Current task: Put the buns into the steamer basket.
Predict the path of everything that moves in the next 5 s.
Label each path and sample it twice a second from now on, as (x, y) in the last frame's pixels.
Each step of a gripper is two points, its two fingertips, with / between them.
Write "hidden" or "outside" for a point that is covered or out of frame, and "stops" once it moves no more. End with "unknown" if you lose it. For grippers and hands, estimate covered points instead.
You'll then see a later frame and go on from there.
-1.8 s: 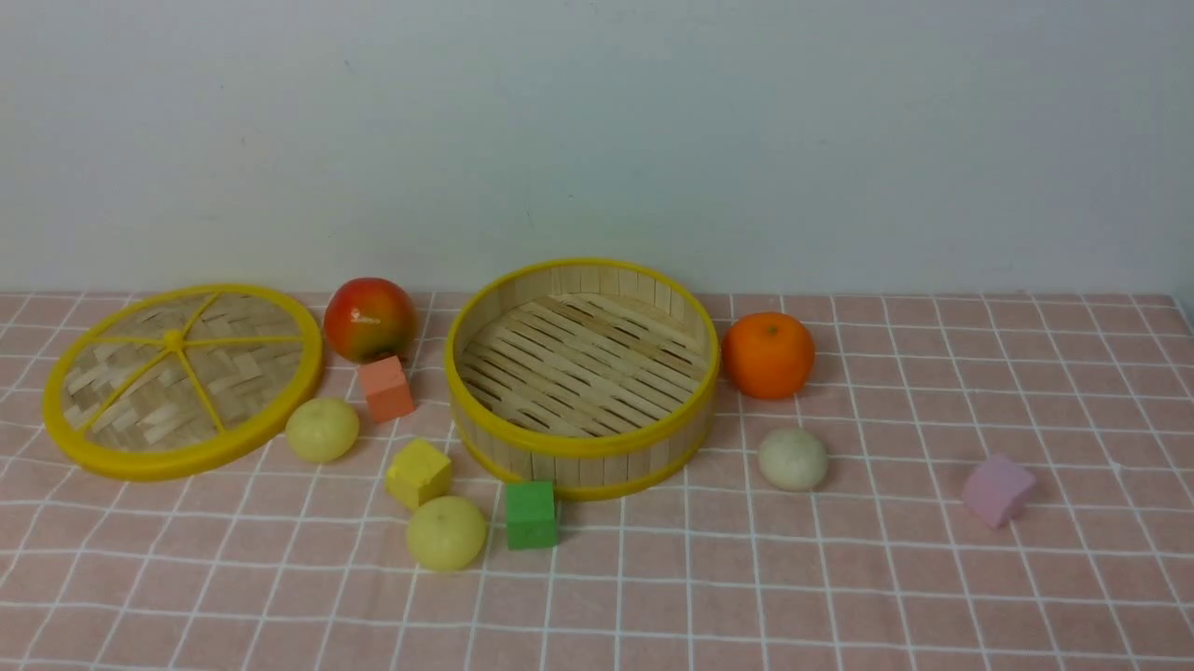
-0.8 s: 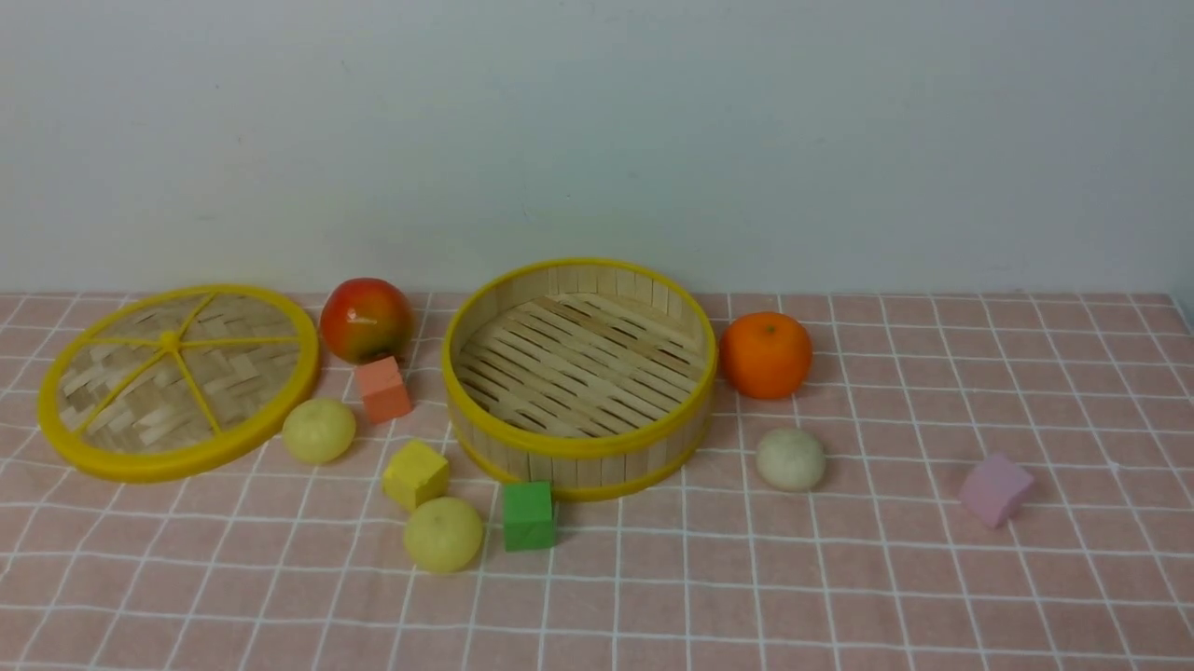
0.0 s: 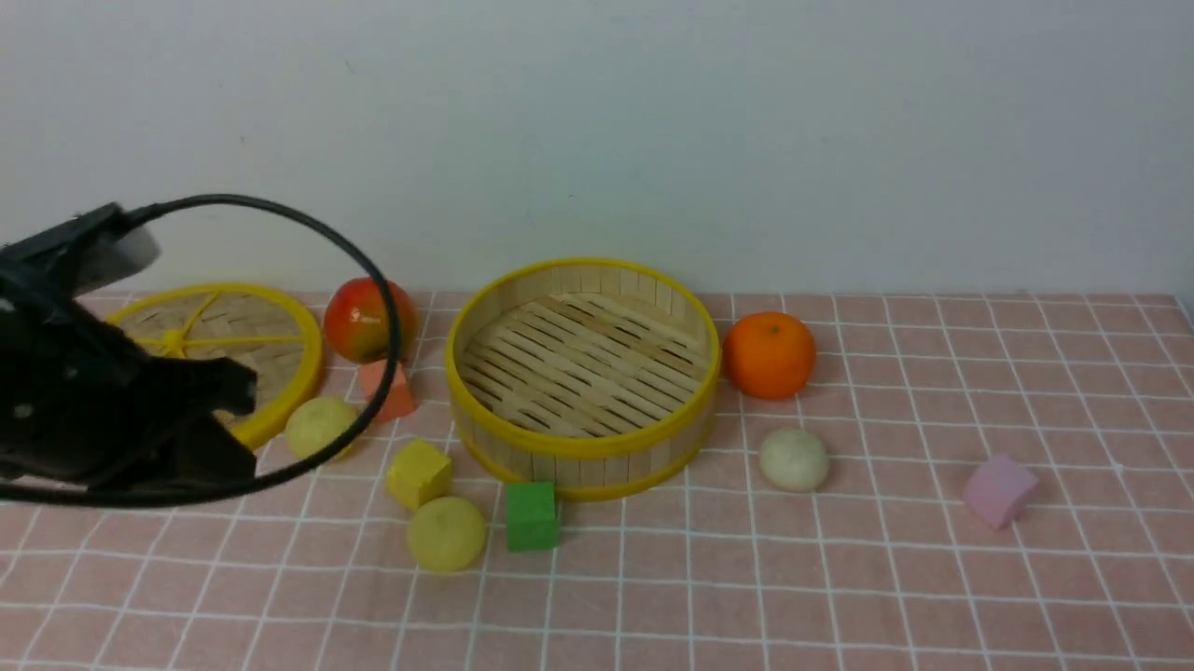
yellow bun: (323, 431) (323, 431) (323, 431) (324, 431) (337, 390) (437, 330) (521, 352) (522, 363) stops
robot's left gripper: (244, 474)/(244, 474) (292, 396)/(292, 396) (301, 393)/(341, 393) (303, 419)/(335, 421) (318, 419)/(318, 419) (458, 288)/(458, 288) (529, 344)/(530, 345) (500, 311)/(550, 323) (397, 506)/(397, 506) (423, 504)/(452, 509) (432, 515)/(465, 522)

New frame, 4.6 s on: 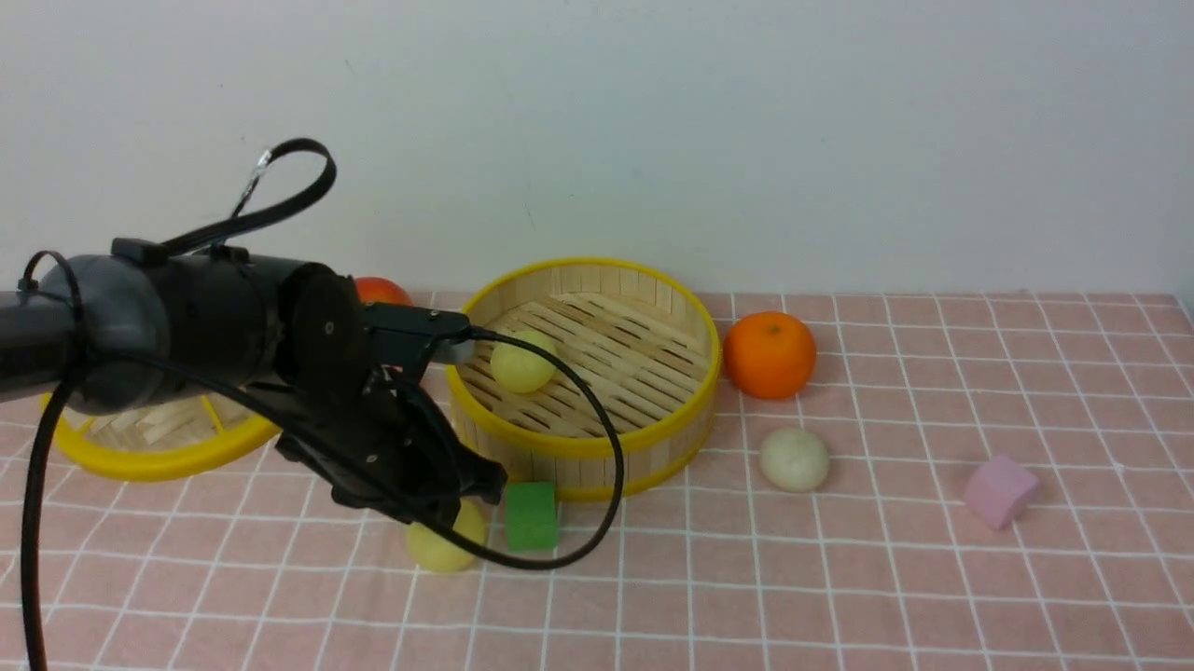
yellow bun: (446, 533) (448, 539) (507, 464) (567, 390) (576, 410) stops
robot's left gripper: (423, 510)/(457, 516) (433, 517)/(464, 523) (455, 446)/(455, 446) (574, 367)/(574, 367) (578, 399)/(592, 399) (531, 236)/(557, 236) (213, 394)/(213, 394) (81, 563)/(81, 563) (127, 620)/(127, 620) stops
robot's right gripper: outside outside outside outside outside outside outside outside outside (909, 470)/(914, 470) (791, 445)/(815, 439)

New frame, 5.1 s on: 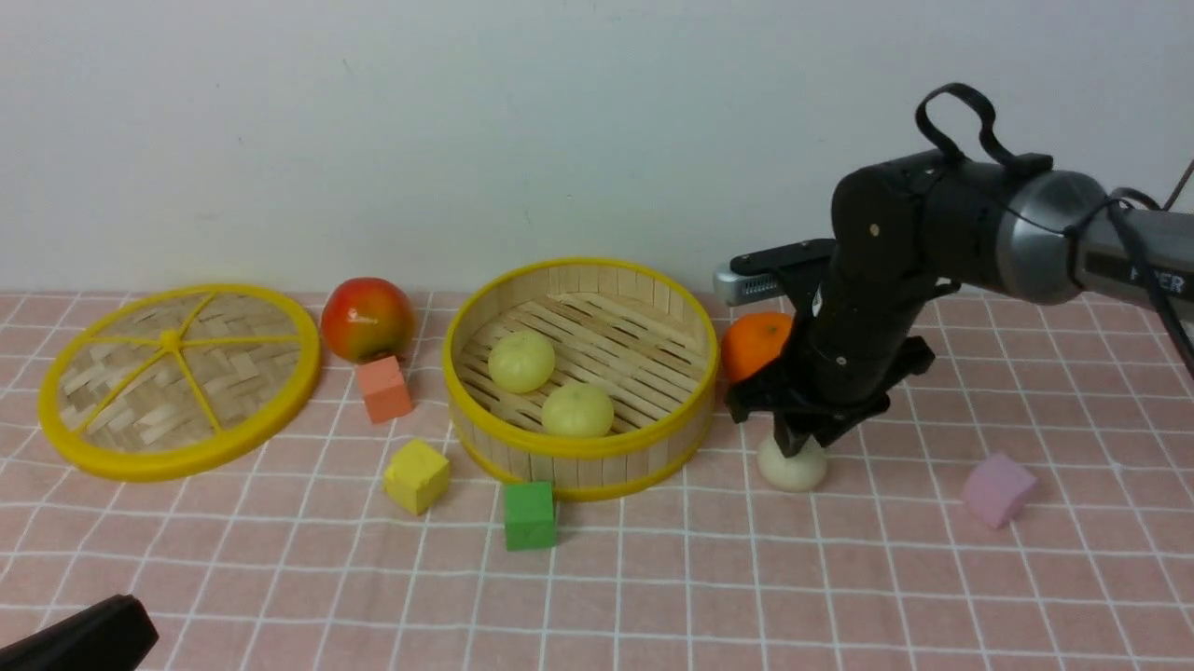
white bun: (793, 458) (793, 464) (808, 444) (674, 332) (647, 356) stops
robot's right gripper: (779, 446)/(814, 437) (763, 445)/(803, 435) (793, 424)/(798, 423) (672, 309)/(676, 309) (638, 333)/(660, 331) (629, 268)/(688, 260) (955, 385)/(955, 385) (1089, 458)/(1089, 458) outside outside outside

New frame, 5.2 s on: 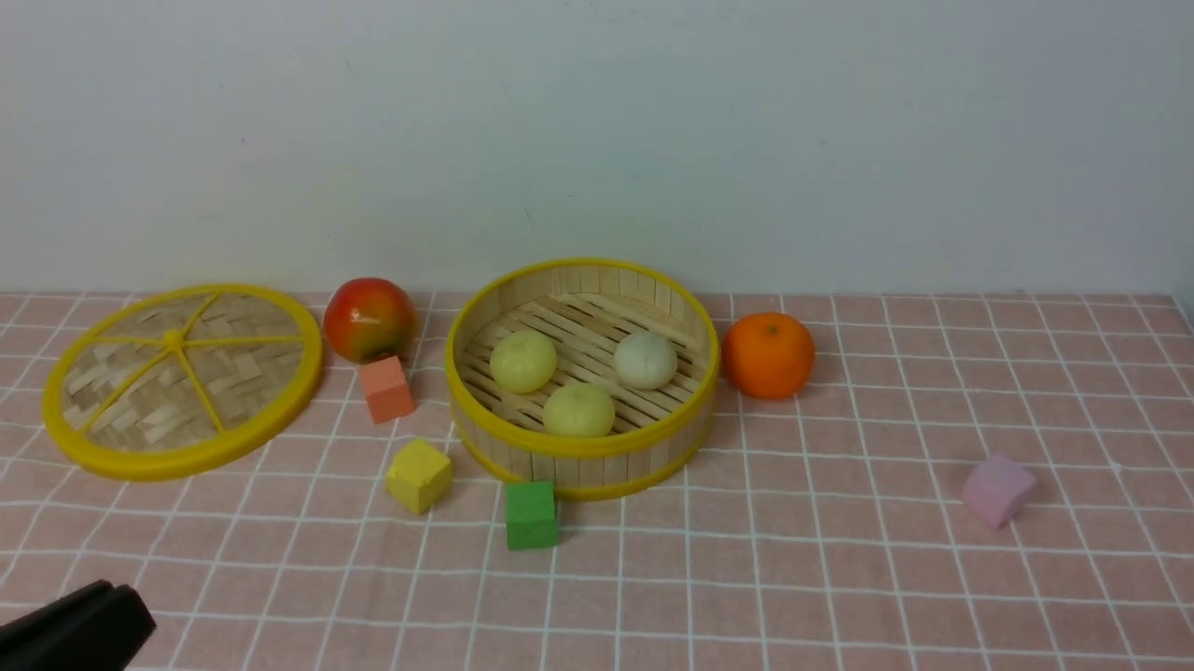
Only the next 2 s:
robot's left gripper: (110, 606)/(129, 612) outside outside stops

